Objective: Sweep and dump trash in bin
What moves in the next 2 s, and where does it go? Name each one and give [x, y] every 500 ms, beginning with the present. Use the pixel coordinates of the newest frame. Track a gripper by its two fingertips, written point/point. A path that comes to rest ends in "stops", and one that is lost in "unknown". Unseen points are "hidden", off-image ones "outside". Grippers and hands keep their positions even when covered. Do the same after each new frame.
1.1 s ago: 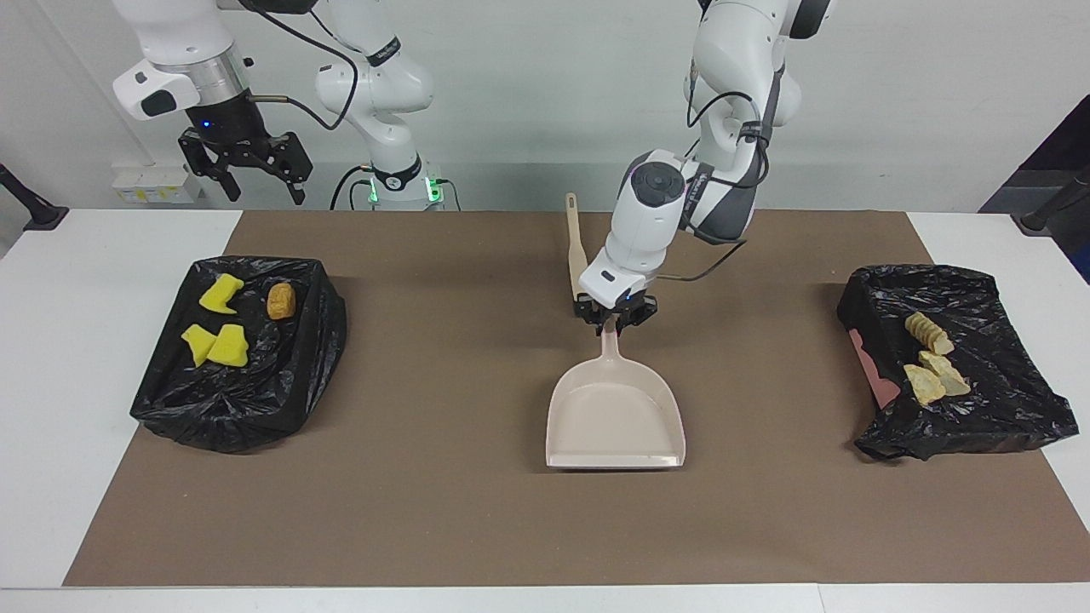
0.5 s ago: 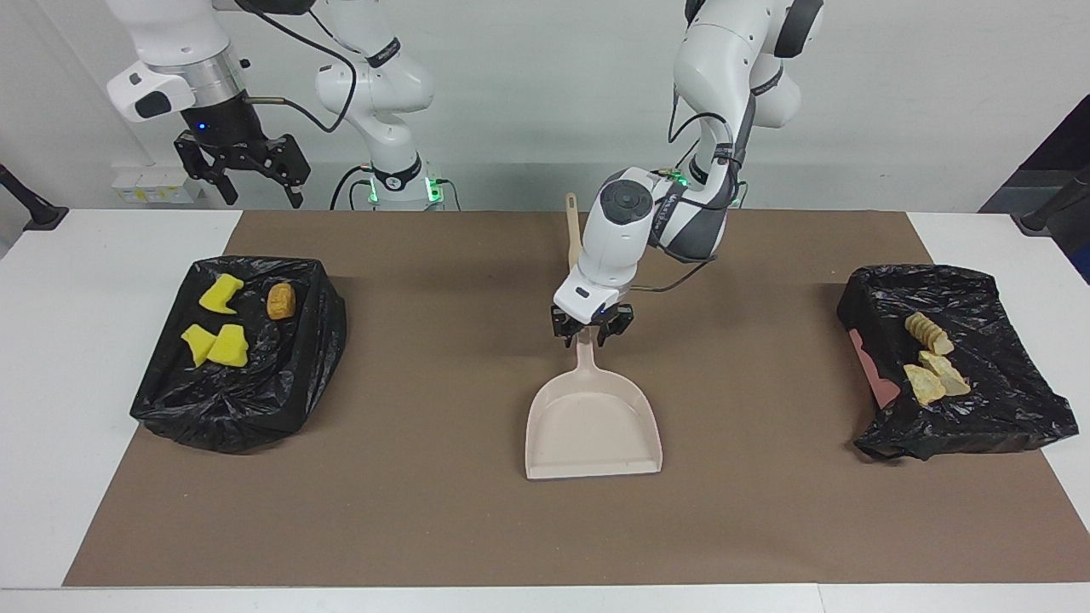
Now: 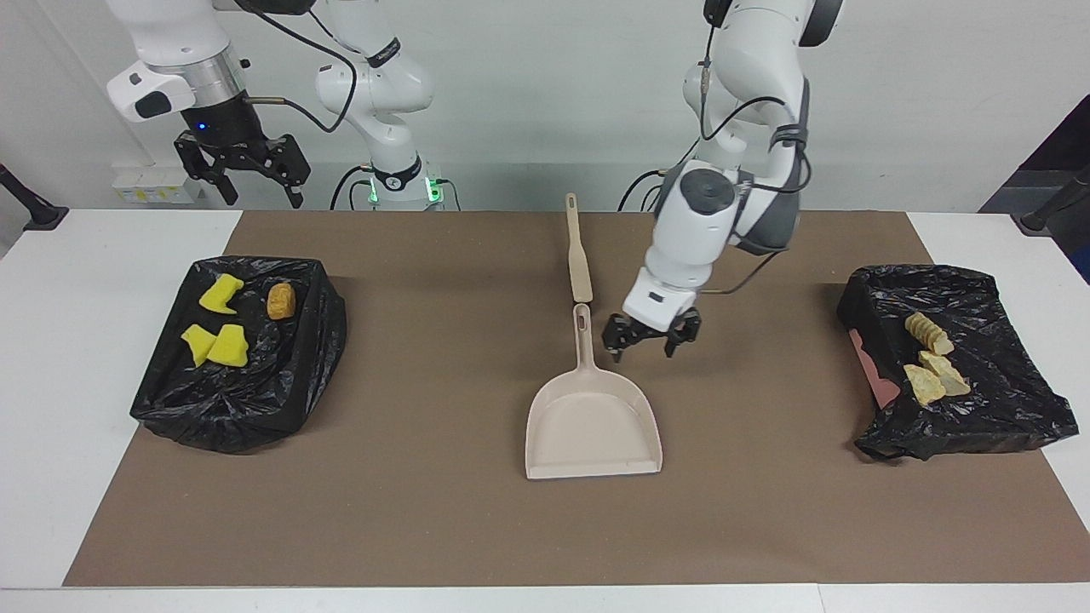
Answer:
robot's left gripper: [618, 360]/[666, 355] [715, 367]/[764, 360] [788, 337]/[845, 340] [821, 299]/[879, 300] [825, 253]/[884, 256]

